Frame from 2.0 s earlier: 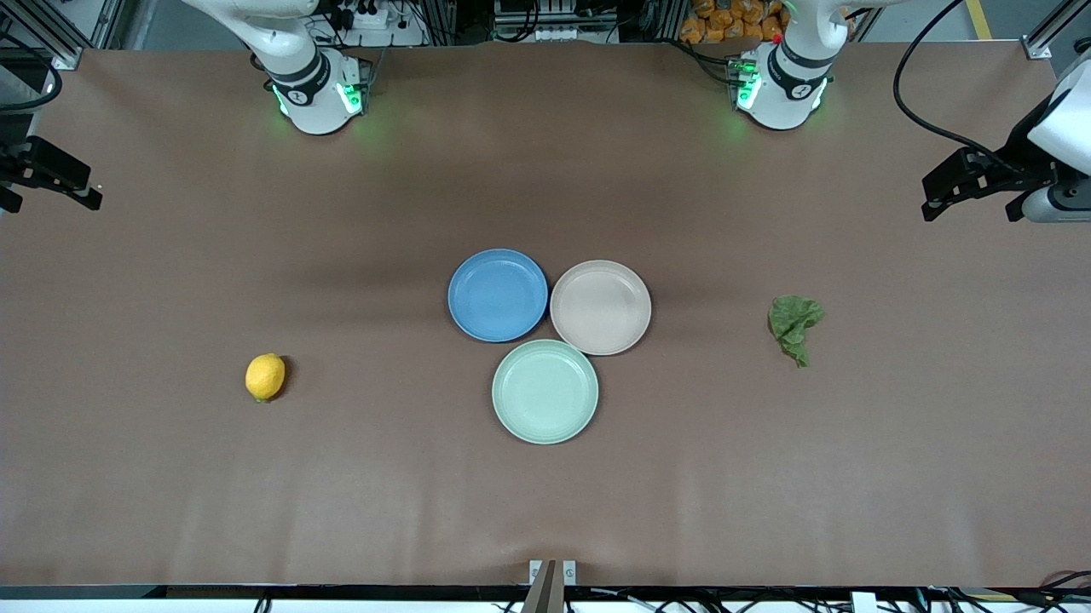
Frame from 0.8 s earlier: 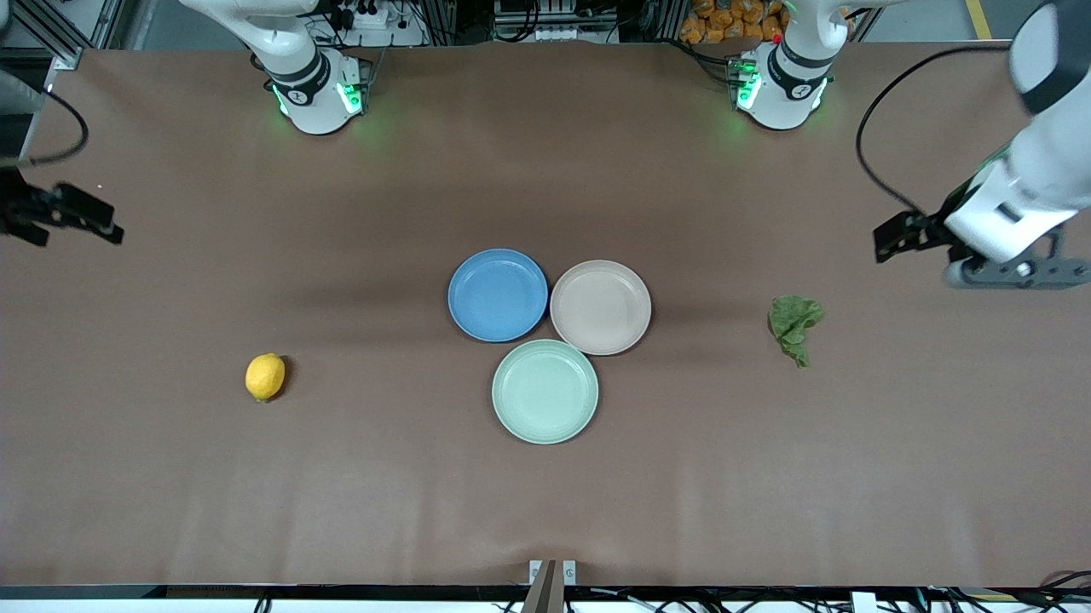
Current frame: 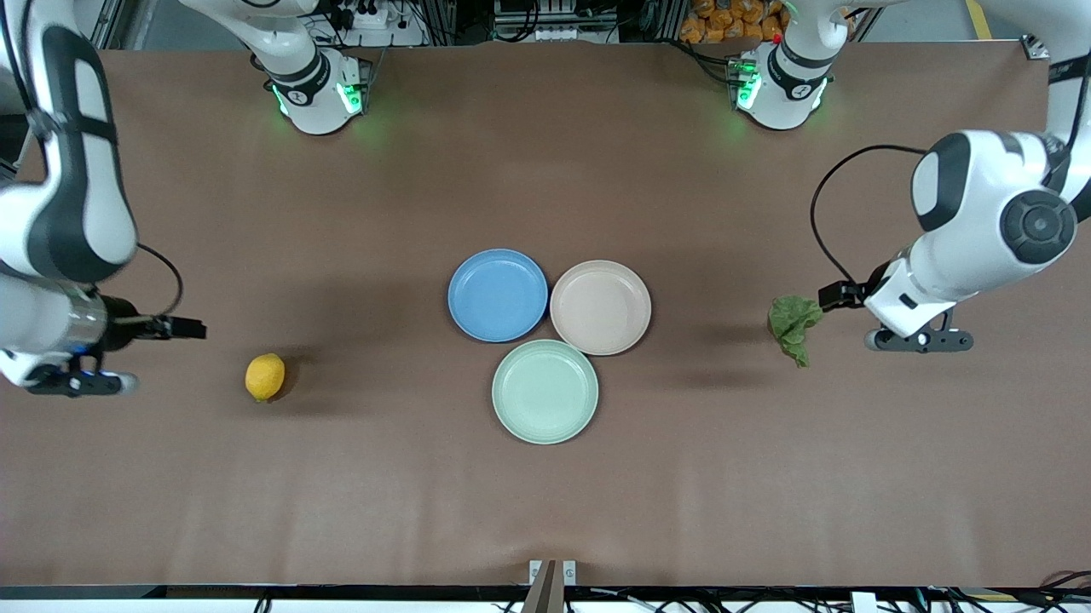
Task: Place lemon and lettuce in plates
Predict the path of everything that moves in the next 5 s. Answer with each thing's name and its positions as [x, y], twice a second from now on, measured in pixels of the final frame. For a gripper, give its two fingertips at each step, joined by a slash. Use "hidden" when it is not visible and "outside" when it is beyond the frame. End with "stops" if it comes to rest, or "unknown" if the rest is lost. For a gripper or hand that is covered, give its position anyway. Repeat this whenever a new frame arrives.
yellow lemon: [264, 376] [264, 376] [264, 376] [264, 376] [255, 372] [262, 359] [316, 343] [404, 320] [467, 307] [492, 306] [499, 302]
green lettuce leaf: [794, 325] [794, 325] [794, 325] [794, 325] [794, 325] [796, 327] [786, 320] [741, 303] [665, 292] [629, 297] [623, 303]
robot's left gripper: [825, 308]/[879, 309] [803, 329]/[853, 330] [779, 340]/[825, 341] [771, 332]/[812, 333] [776, 332]/[798, 332] [784, 334]/[785, 334] [796, 334]/[797, 334] [735, 318]/[736, 318] [658, 301]/[659, 301] [619, 309]/[620, 309] [612, 321]/[628, 314]
robot's right gripper: [150, 331]/[203, 332] [213, 344]/[256, 355] [243, 362]/[283, 375] [261, 366]/[285, 374] [255, 362]/[280, 371] [236, 345]/[264, 355] [315, 332]/[343, 345] [407, 303]/[433, 320] [462, 294]/[485, 314] [493, 296]/[513, 315] [488, 282]/[521, 311]

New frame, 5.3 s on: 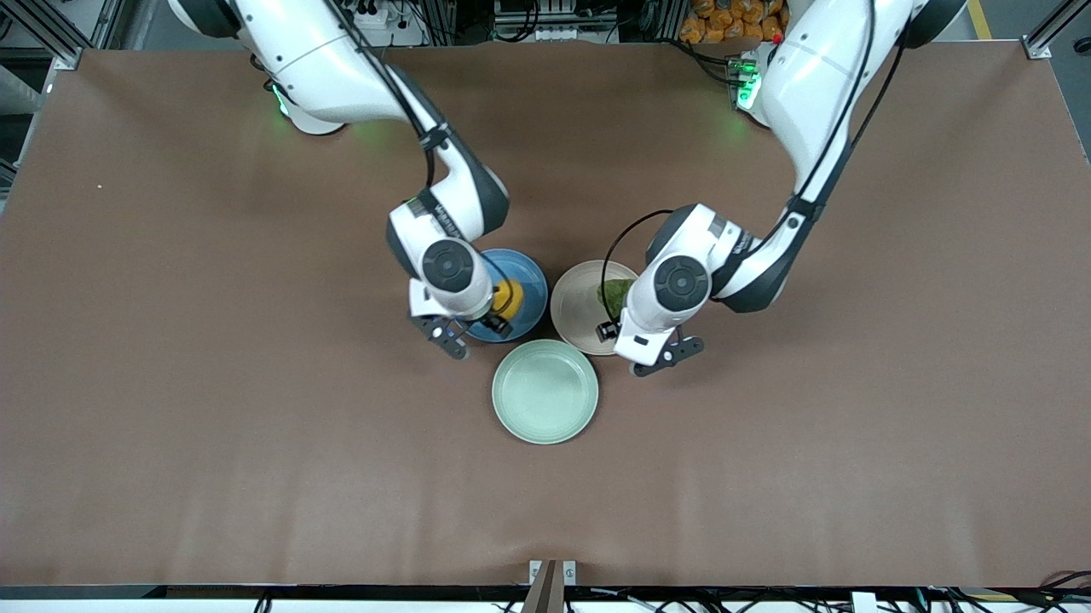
robot's left gripper: [610, 334]/[642, 319] [643, 330]/[692, 311] [689, 319]/[746, 304] [720, 300]/[783, 287] [735, 281]/[800, 266] [743, 275]/[810, 261] [807, 268]/[878, 262] [864, 248]/[937, 248] [887, 213]/[957, 213] [892, 208]/[961, 207] [896, 211]/[967, 210]
robot's right gripper: [464, 298]/[498, 326] [403, 327]/[441, 352] [327, 349]/[369, 367] [271, 354]/[316, 365] [248, 338]/[294, 341] [207, 309]/[258, 309] [136, 283]/[196, 284] [80, 243]/[148, 244] [17, 210]/[95, 209] [8, 207]/[87, 207] [15, 191]/[91, 192]

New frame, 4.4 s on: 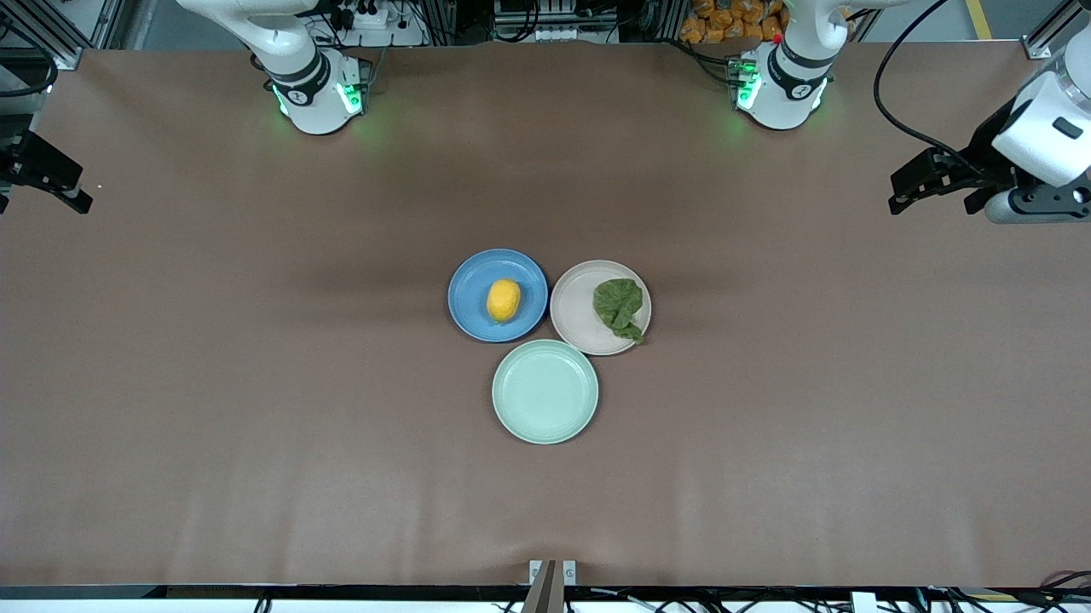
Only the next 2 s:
robot's left gripper: [893, 210]/[962, 208] [897, 211]/[968, 209] [898, 210]/[972, 210] [909, 208]/[985, 210] [912, 208]/[988, 209]
robot's right gripper: [7, 209]/[86, 208] [10, 196]/[87, 197] [21, 185]/[96, 186] stops

